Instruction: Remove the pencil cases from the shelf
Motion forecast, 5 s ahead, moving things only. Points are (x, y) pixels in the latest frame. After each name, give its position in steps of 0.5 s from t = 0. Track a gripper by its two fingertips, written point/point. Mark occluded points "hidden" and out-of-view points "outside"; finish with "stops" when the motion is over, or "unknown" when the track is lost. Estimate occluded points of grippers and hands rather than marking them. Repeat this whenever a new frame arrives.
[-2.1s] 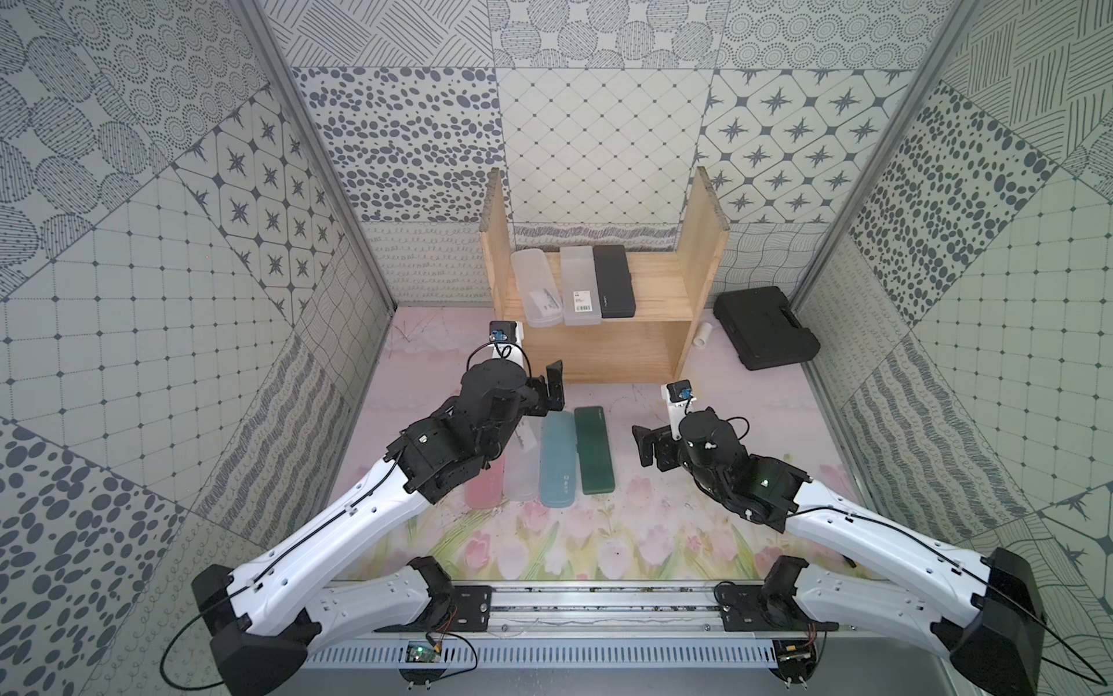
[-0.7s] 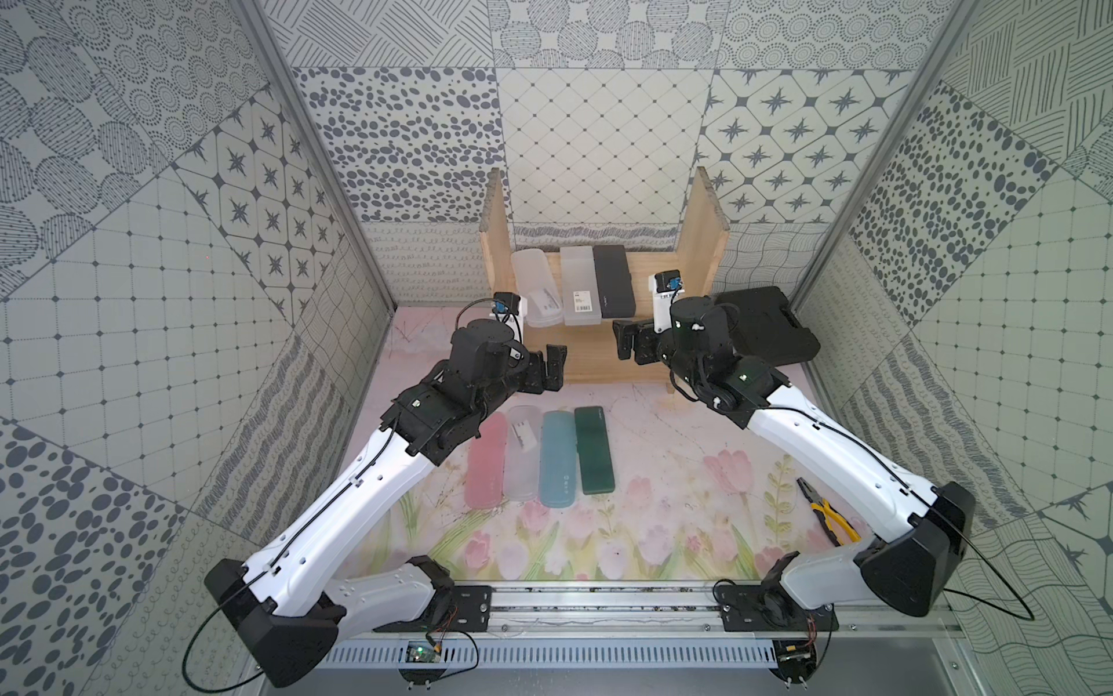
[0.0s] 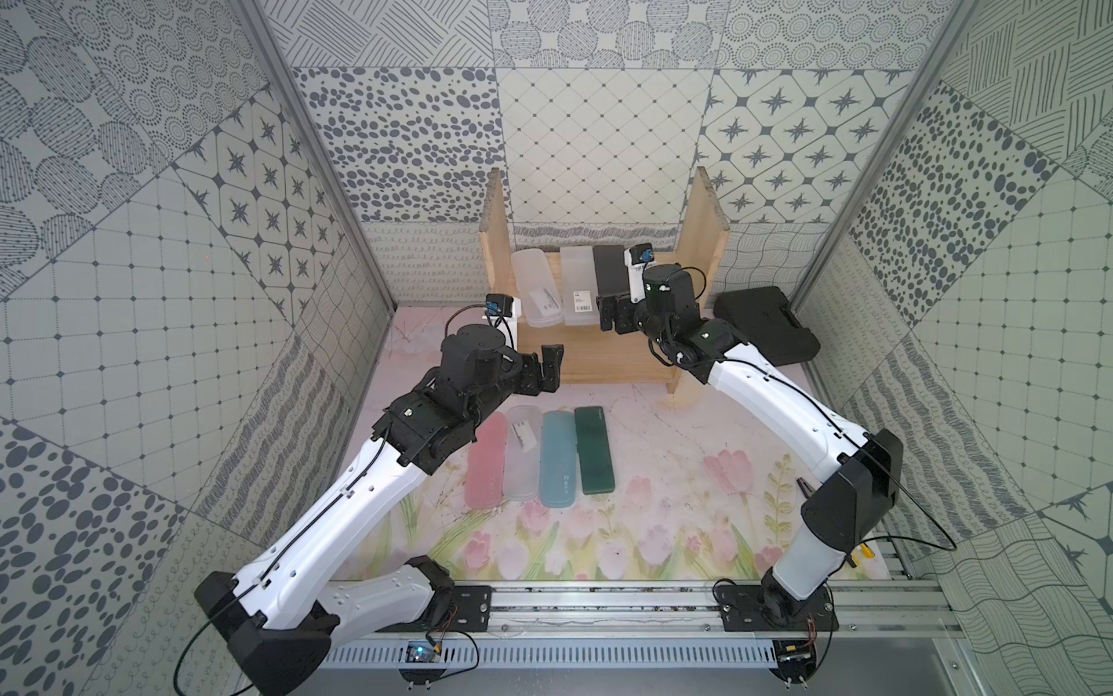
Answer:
black pencil case: (614, 282) (614, 282) (614, 282) (614, 282) (616, 280) (617, 280) (616, 278) (616, 278) (619, 280) (649, 305) (668, 382)
robot's left gripper: (512, 345)/(562, 349) (511, 346)/(562, 351) (511, 346)/(561, 351) (510, 346)/(560, 351) (510, 346)/(560, 351) (510, 346)/(560, 351) (510, 347)/(560, 352) (510, 347)/(560, 352) (505, 360)/(555, 364) (503, 393)/(550, 396) (503, 426)/(547, 430)
robot's right gripper: (599, 298)/(642, 290) (606, 297)/(649, 290) (609, 300)/(652, 292) (601, 303)/(642, 295) (607, 299)/(650, 292) (606, 300)/(649, 292) (602, 298)/(644, 291) (603, 297)/(644, 290) (610, 296)/(642, 290) (640, 325)/(675, 319) (662, 414)/(695, 404)

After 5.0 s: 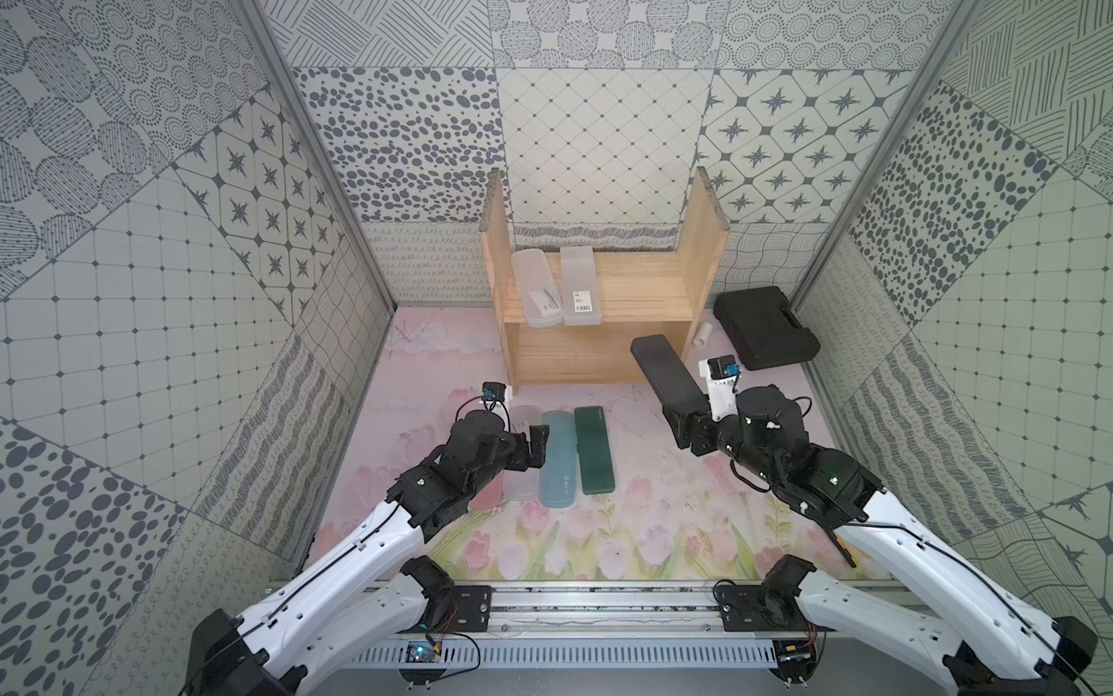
black pencil case: (670, 378) (649, 438) (631, 454) stops
robot's left gripper: (503, 425)/(547, 429) (501, 425)/(544, 428) (499, 424)/(543, 427) (499, 424)/(543, 426) (500, 411)/(545, 414) (517, 348)/(566, 347) (550, 296)/(600, 294) (570, 296)/(617, 297) (566, 297)/(613, 300) (569, 298)/(612, 302) (575, 297)/(612, 302)
robot's right gripper: (663, 409)/(696, 399) (643, 457)/(673, 448) (627, 468)/(657, 460) (621, 479)/(654, 473) (617, 469)/(659, 462) (639, 441)/(683, 430) (641, 450)/(683, 435) stops

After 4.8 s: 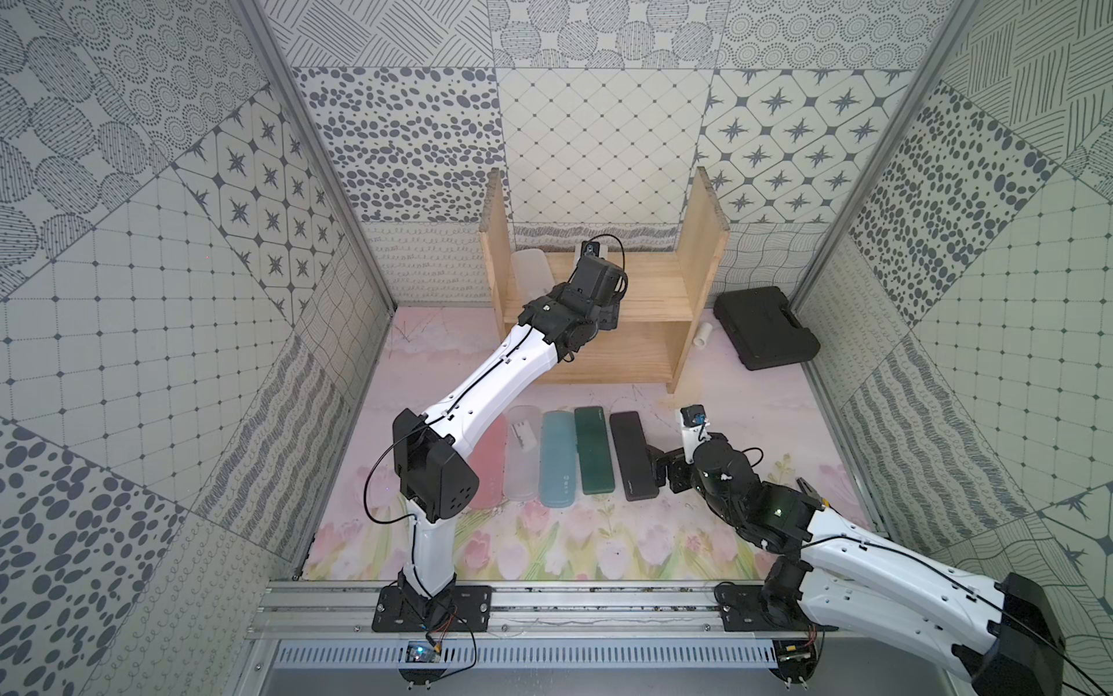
clear rectangular labelled pencil case: (590, 284) (595, 285) (602, 287) (606, 308) (607, 361) (636, 397) (669, 424) (688, 434) (690, 444) stops
robot's left gripper: (573, 297)/(610, 301) (578, 300)/(617, 306) (584, 300)/(620, 307) (582, 329)/(620, 339) (574, 394)/(612, 406) (606, 439)/(643, 454) (646, 454)/(682, 466) (675, 466)/(711, 474) (675, 472)/(710, 478) (677, 469)/(722, 476) (654, 435)/(703, 444)
robot's right gripper: (647, 447)/(690, 434) (647, 447)/(690, 434) (651, 446)/(694, 434) (671, 435)/(718, 427) (687, 427)/(736, 425) (708, 413)/(760, 416) (739, 402)/(792, 413) (746, 403)/(799, 416) (750, 403)/(804, 416) (750, 403)/(804, 416) (736, 403)/(786, 404)

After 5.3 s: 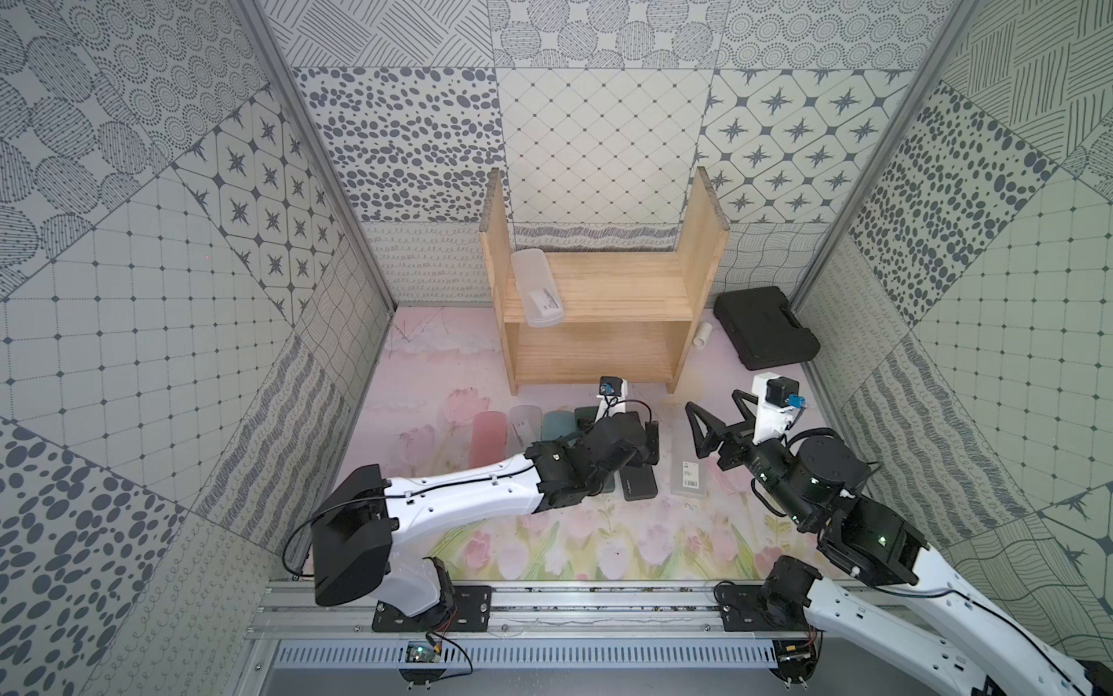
frosted rounded pencil case: (537, 287) (537, 287) (537, 287) (537, 287) (536, 287) (533, 287) (553, 297) (580, 309) (607, 322) (650, 370) (694, 411)
robot's left gripper: (610, 420)/(658, 426) (519, 408)/(564, 407) (494, 432)/(537, 435) (472, 434)/(516, 433) stops
robot's right gripper: (685, 405)/(730, 393) (614, 380)/(655, 363) (561, 347)/(601, 328) (534, 325)/(576, 309) (518, 310)/(559, 296) (516, 307)/(557, 292) (523, 305)/(558, 292) (541, 319)/(577, 306) (600, 353)/(638, 340) (653, 413)/(689, 400) (683, 437)/(721, 431)

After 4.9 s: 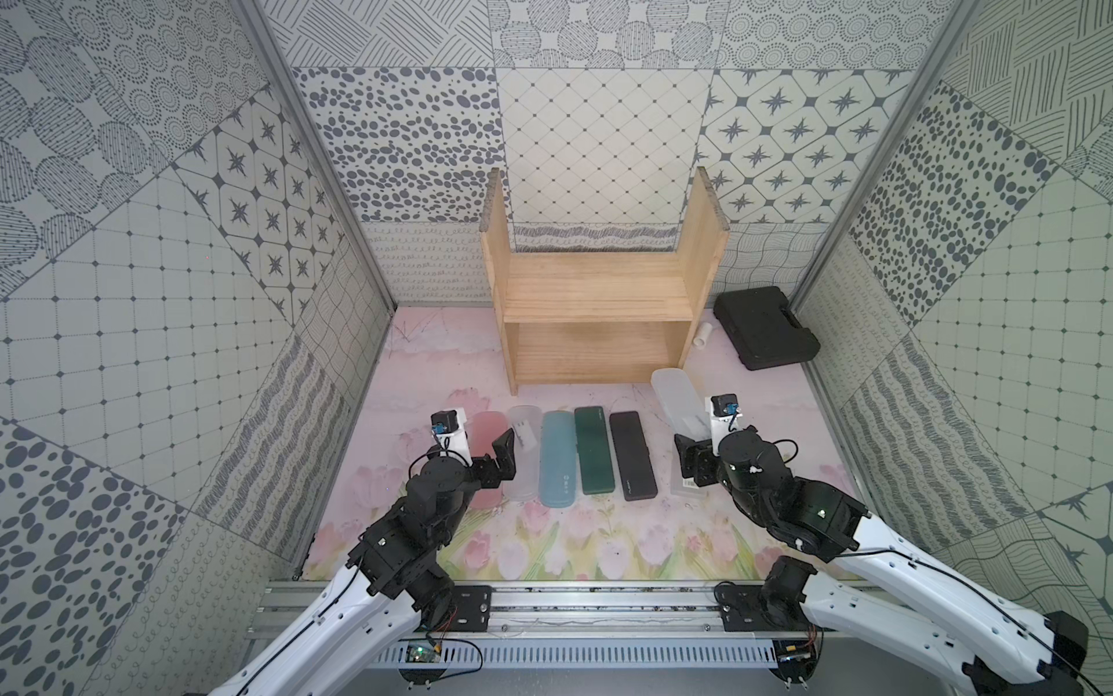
frosted rounded pencil case: (685, 409) (729, 419) (729, 437) (730, 433) (729, 430) (726, 424) stops
robot's right gripper: (677, 436)/(715, 429) (714, 435)/(753, 438) (720, 440)/(757, 446) (721, 431)/(758, 439) (720, 429)/(756, 436) (716, 422)/(752, 428) (714, 414)/(749, 421) (711, 416)/(746, 420) (712, 420)/(746, 424) stops

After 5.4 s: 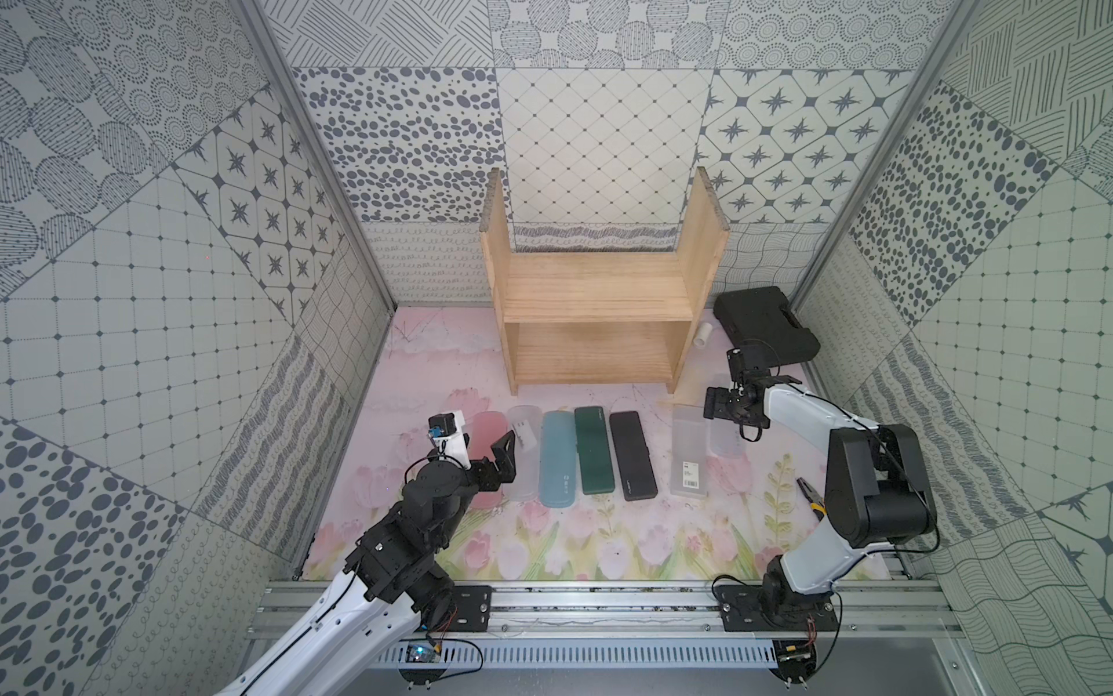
clear rectangular labelled pencil case: (689, 451) (689, 451) (689, 451) (689, 451) (689, 451) (681, 451) (671, 451) (657, 452) stops
frosted rounded pencil case: (723, 414) (724, 415) (725, 415) (725, 416) (725, 417) (717, 429) (707, 443) (696, 454) (687, 458) stops
robot's right gripper: (711, 408)/(749, 415) (714, 404)/(750, 413) (711, 408)/(747, 416) (710, 410)/(744, 418) (710, 414)/(745, 422) (711, 419)/(744, 427) (698, 447)/(733, 451) (676, 456)/(710, 454) (668, 460)/(701, 457) (669, 449)/(709, 448) (681, 443)/(719, 456)

